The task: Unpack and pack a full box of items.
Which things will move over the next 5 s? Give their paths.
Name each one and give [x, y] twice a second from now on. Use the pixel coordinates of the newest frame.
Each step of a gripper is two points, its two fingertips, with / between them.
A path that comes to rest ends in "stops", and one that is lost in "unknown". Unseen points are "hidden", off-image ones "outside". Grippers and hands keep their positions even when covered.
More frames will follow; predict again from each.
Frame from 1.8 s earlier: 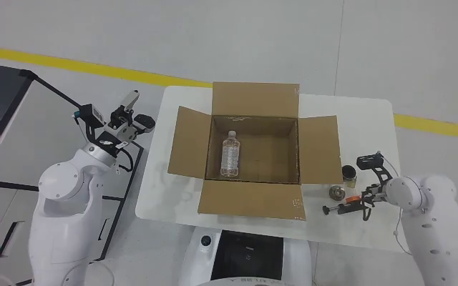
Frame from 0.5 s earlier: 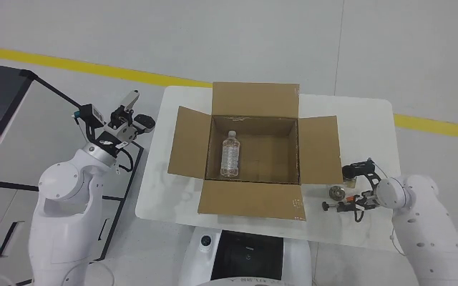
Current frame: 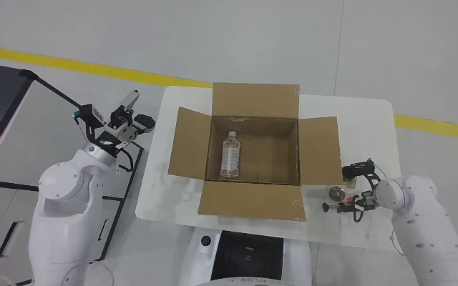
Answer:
black and orange clamp: [348, 206] [351, 205] [355, 200] [365, 194] [395, 184] [420, 162] [392, 144] [326, 147] [297, 153] [289, 154] [281, 155]
robot's right gripper: [360, 201]/[365, 201] [364, 200]/[370, 199] [367, 193]/[373, 192] [375, 190]/[381, 190] [407, 183]/[415, 182] [443, 154]/[452, 153] [421, 129]/[430, 127] [320, 137]/[327, 133] [314, 139]/[320, 136] [290, 136]/[295, 132] [287, 139]/[291, 134]

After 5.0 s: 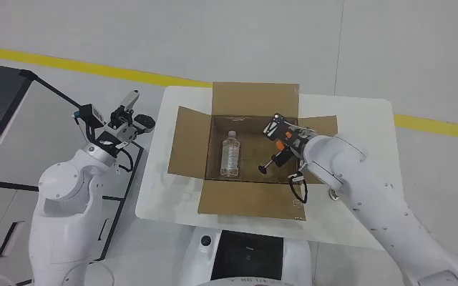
open cardboard box: [254, 150] [260, 151] [260, 151] [260, 153] [260, 153] [260, 153] [260, 153] [260, 153] [259, 151] [250, 149] [245, 149]
clear plastic water bottle: [230, 155] [237, 159] [239, 158] [240, 159] [240, 159] [240, 159] [240, 159] [240, 159] [239, 157] [232, 155] [218, 152]
black and orange clamp: [281, 155] [283, 157] [277, 163] [274, 162] [273, 155] [273, 153] [273, 153] [273, 152] [272, 151] [266, 150] [263, 151]
robot's right gripper: [287, 139]/[291, 134] [289, 141]/[292, 136] [282, 147]/[285, 142] [273, 158]/[278, 149] [271, 152]/[281, 139] [346, 129]/[374, 126] [356, 183]/[386, 188] [332, 195]/[375, 199] [321, 184]/[359, 185] [293, 180]/[327, 176] [296, 188]/[332, 184]

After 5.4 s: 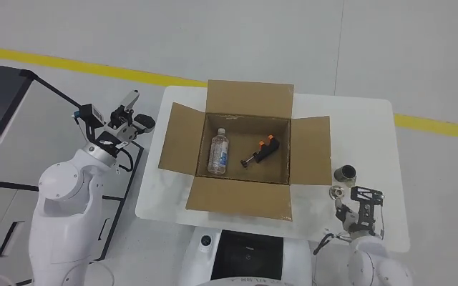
round silver metal flange: [337, 193] [337, 193] [337, 193] [337, 193] [337, 193] [336, 193] [336, 193] [335, 193] [339, 196] [370, 183] [377, 148]
robot's right gripper: [332, 198]/[363, 206] [336, 192]/[377, 201] [339, 193]/[361, 196] [333, 191]/[356, 192] [329, 192]/[355, 193] [329, 192]/[350, 193] [334, 193]/[342, 193] [332, 193]/[340, 193] [336, 196]/[345, 196] [366, 186]/[376, 187] [381, 146]/[394, 146]

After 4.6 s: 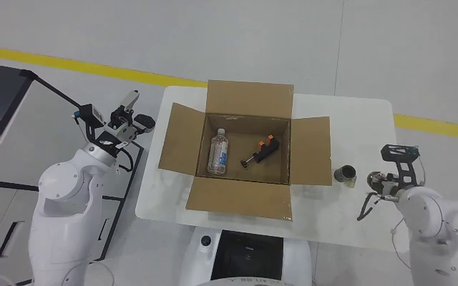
round silver metal flange: [376, 180] [377, 139] [278, 129] [258, 138] [247, 144] stops
robot's right gripper: [372, 179]/[383, 181] [372, 140]/[384, 139] [274, 133]/[283, 128] [246, 139]/[253, 135] [237, 150]/[251, 141] [251, 136]/[266, 128] [404, 165]/[427, 170] [388, 188]/[428, 201] [356, 190]/[388, 198] [346, 185]/[367, 190] [346, 183]/[364, 186]

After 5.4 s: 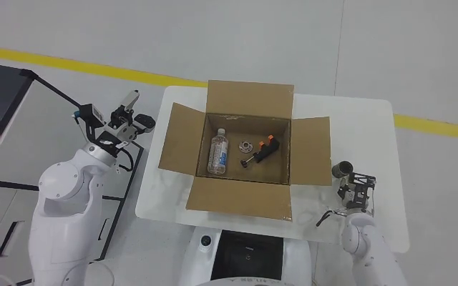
small brass fitting: [349, 182] [351, 182] [364, 182] [371, 167] [332, 140] [275, 139] [271, 152] [268, 166] [266, 174] stops
dark metal cylinder: [342, 169] [342, 169] [342, 169] [342, 169] [342, 169] [342, 169] [342, 169] [342, 169] [342, 169] [343, 169] [359, 165]
robot's right gripper: [338, 179]/[356, 183] [348, 182]/[354, 183] [364, 180]/[371, 183] [376, 169]/[384, 171] [327, 131]/[335, 130] [272, 129]/[291, 126] [353, 139]/[396, 142] [350, 178]/[391, 187] [327, 170]/[367, 174] [323, 164]/[360, 167] [330, 160]/[348, 162]

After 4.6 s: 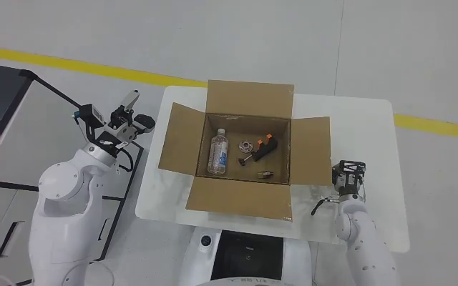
dark metal cylinder: [343, 169] [363, 164] [384, 159] [375, 134] [345, 140] [284, 163] [274, 159] [252, 154] [240, 149] [236, 148] [234, 147]
robot's right gripper: [323, 163]/[358, 166] [330, 160]/[348, 162] [359, 152]/[380, 156] [337, 119]/[347, 117] [334, 123]/[343, 122] [271, 158]/[278, 155] [257, 150]/[264, 146] [232, 144]/[238, 141] [231, 150]/[237, 147] [222, 154]/[235, 147] [218, 156]/[243, 143]

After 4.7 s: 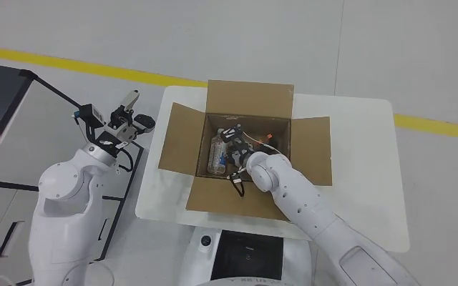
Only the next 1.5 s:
robot's right gripper: [221, 153]/[235, 146] [218, 154]/[248, 139] [258, 140]/[303, 124] [362, 161]/[406, 170]

